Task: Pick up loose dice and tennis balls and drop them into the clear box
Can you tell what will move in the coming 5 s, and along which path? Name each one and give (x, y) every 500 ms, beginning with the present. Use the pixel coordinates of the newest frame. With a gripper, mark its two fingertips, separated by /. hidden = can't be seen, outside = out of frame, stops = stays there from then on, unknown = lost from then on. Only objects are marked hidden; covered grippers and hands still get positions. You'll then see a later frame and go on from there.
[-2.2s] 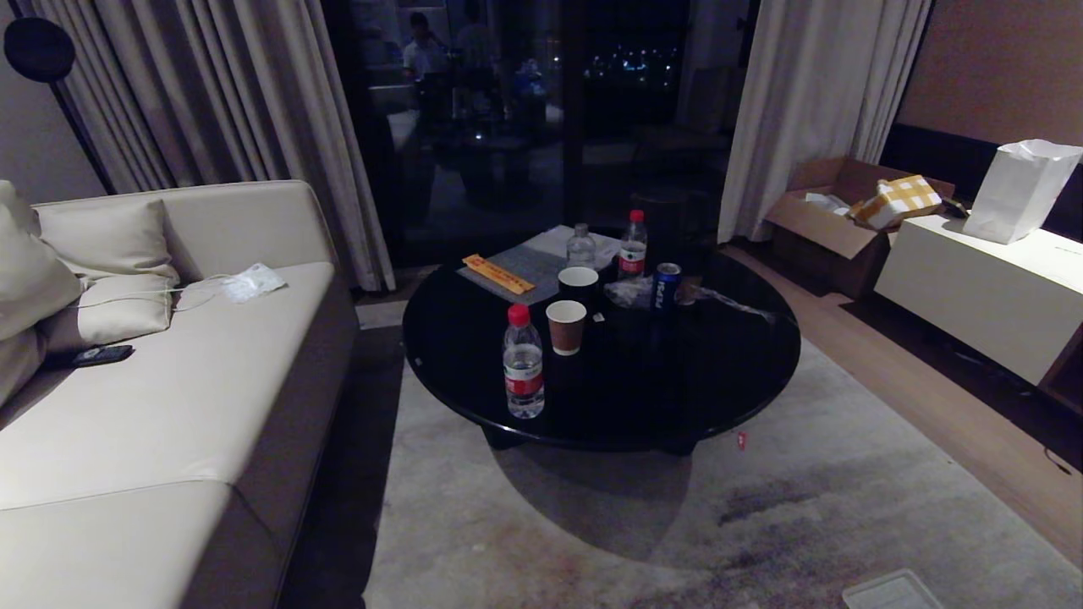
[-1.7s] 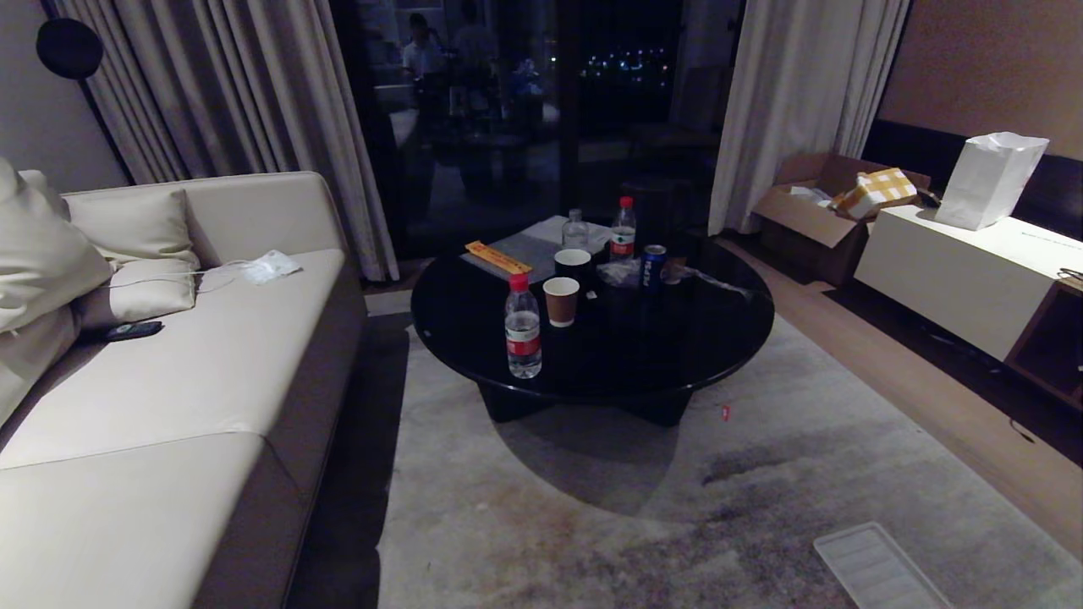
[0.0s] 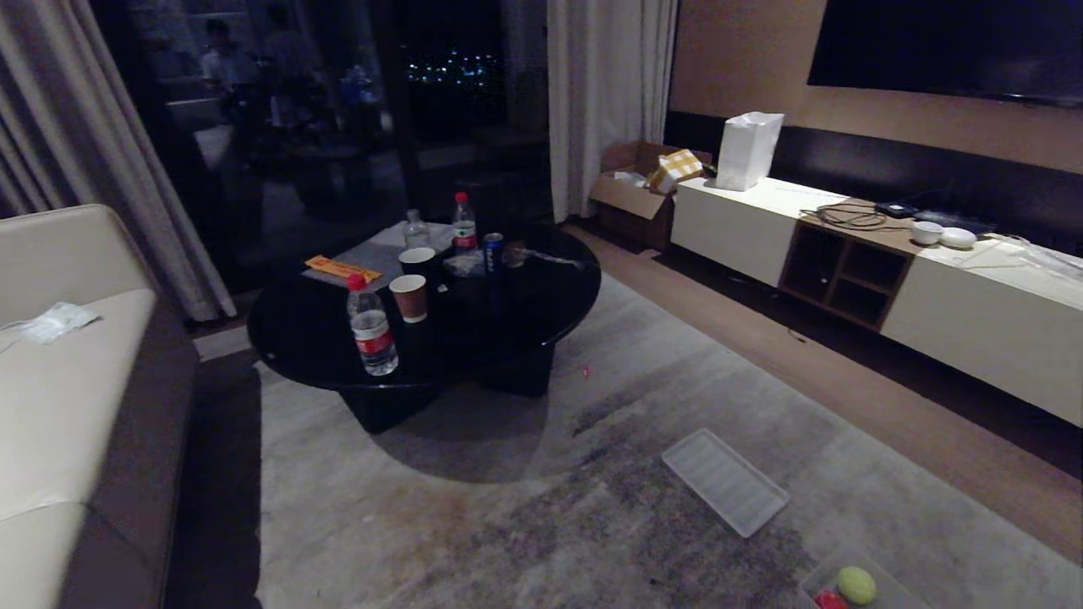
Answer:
yellow tennis ball: hidden (779, 571) (684, 528) (676, 509) (667, 490) (660, 470) (663, 446) (666, 422) (670, 399) (676, 376) (684, 353)

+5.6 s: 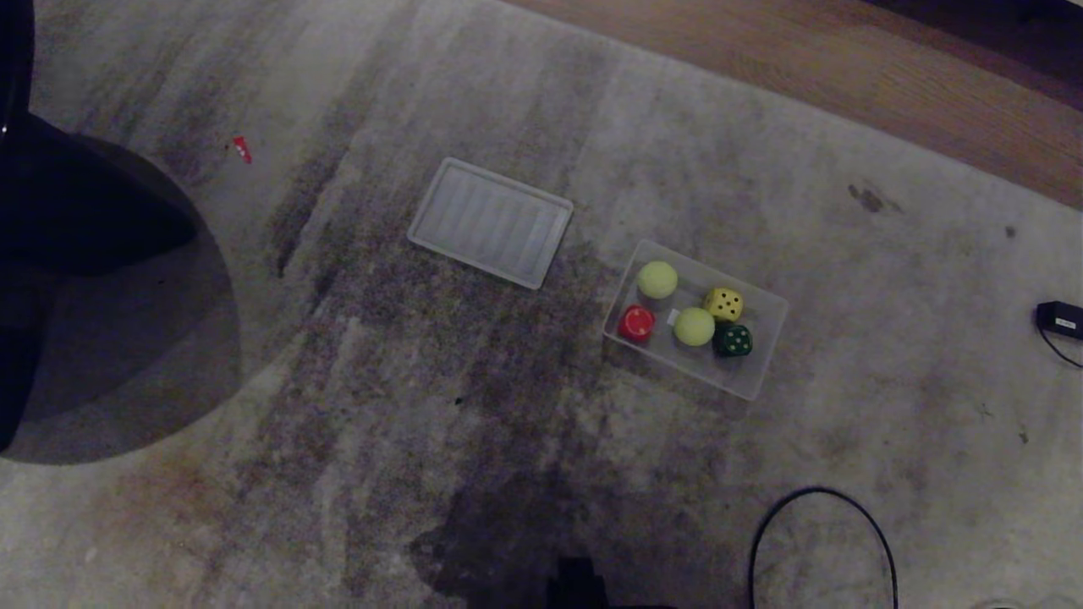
brown die with black pips: hidden hidden hidden hidden (1030, 530) (870, 386) (769, 310) (747, 290) (736, 272) (712, 247) (713, 247)
yellow tennis ball: (694, 326) (707, 305) (716, 289) stops
robot's right gripper: outside outside outside outside (1017, 491)/(1072, 500) (836, 335)/(875, 347) (749, 293)/(776, 308) (737, 271)/(761, 286) (727, 257)/(761, 281) (712, 253)/(751, 279) (777, 273)/(805, 293)

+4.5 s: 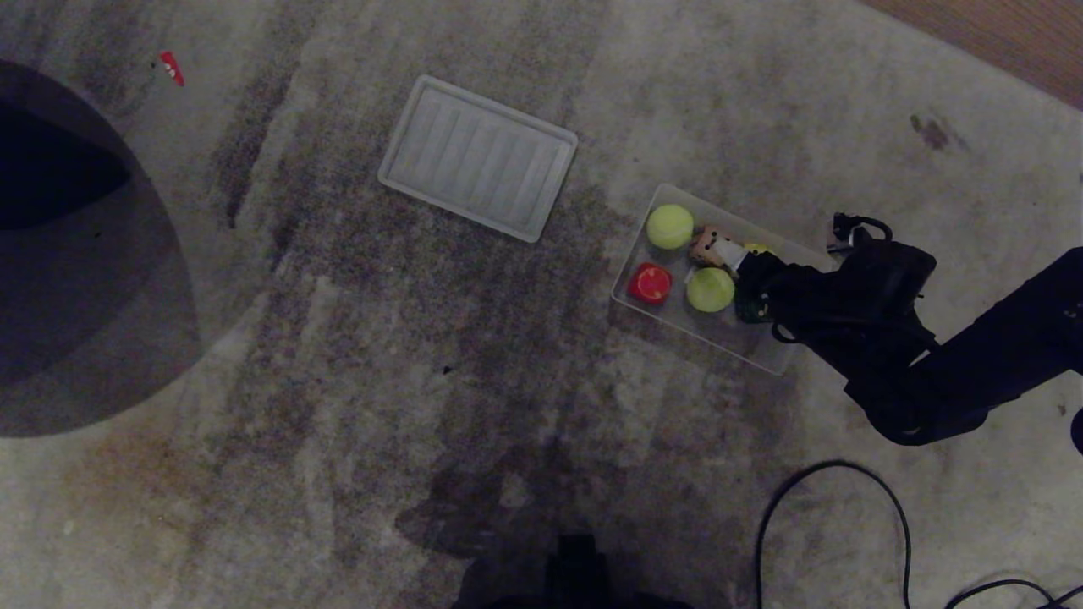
brown die with black pips: (712, 247) (713, 247) (714, 247) (714, 247) (714, 247) (711, 252) (704, 263) (695, 281) (683, 306) (674, 330) (668, 354)
yellow tennis ball: (709, 289) (709, 289) (709, 289) (709, 289) (709, 289) (706, 293) (700, 302) (692, 317) (682, 339) (674, 361) (668, 384)
robot's right gripper: (713, 251)/(751, 277) (769, 270)/(799, 291) (934, 427)/(935, 428) outside outside stops

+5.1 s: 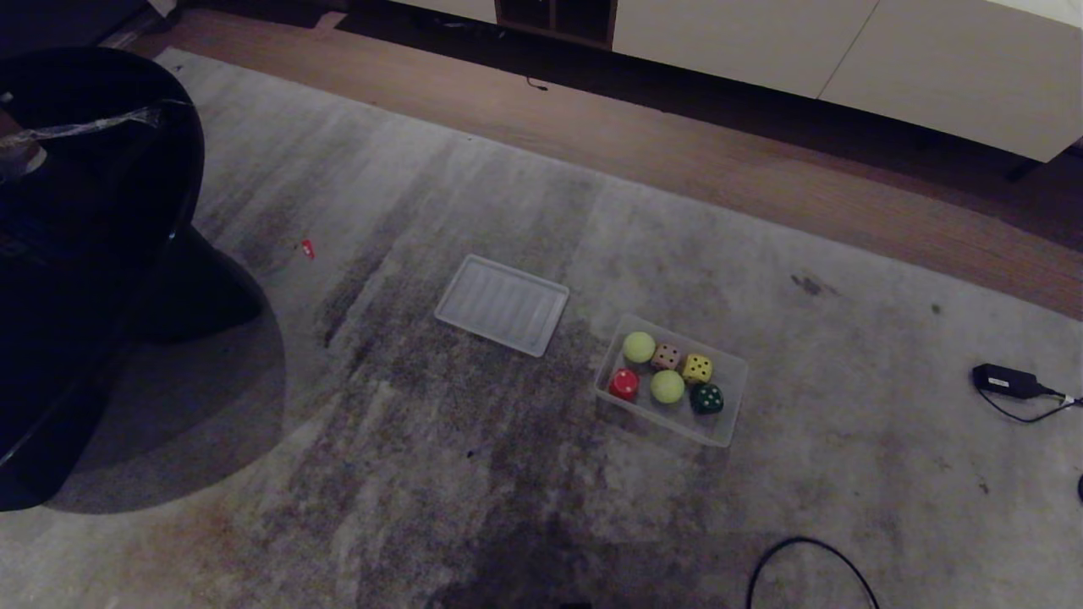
brown die with black pips: (667, 357) (661, 382) (656, 407) (655, 431) (653, 455) (655, 468) (719, 489) (801, 528) (814, 557) (825, 576) (835, 591)
yellow tennis ball: (667, 387) (663, 409) (660, 433) (656, 457) (655, 480) (657, 493) (720, 515) (798, 555) (811, 586) hidden hidden

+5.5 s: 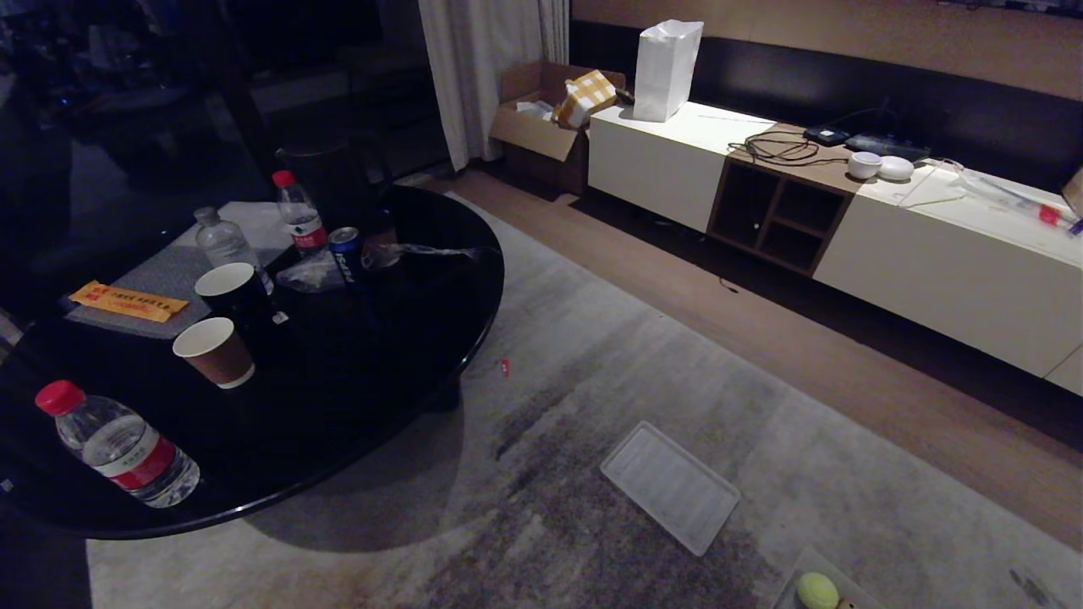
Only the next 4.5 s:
brown die with black pips: (844, 606) (850, 590) (855, 575) (860, 556) (866, 537) (876, 520) (886, 502) (898, 488) (915, 477) (927, 465)
yellow tennis ball: hidden hidden (848, 607) (851, 590) (856, 573) (862, 556) (870, 539) (880, 524) (893, 511) (905, 502)

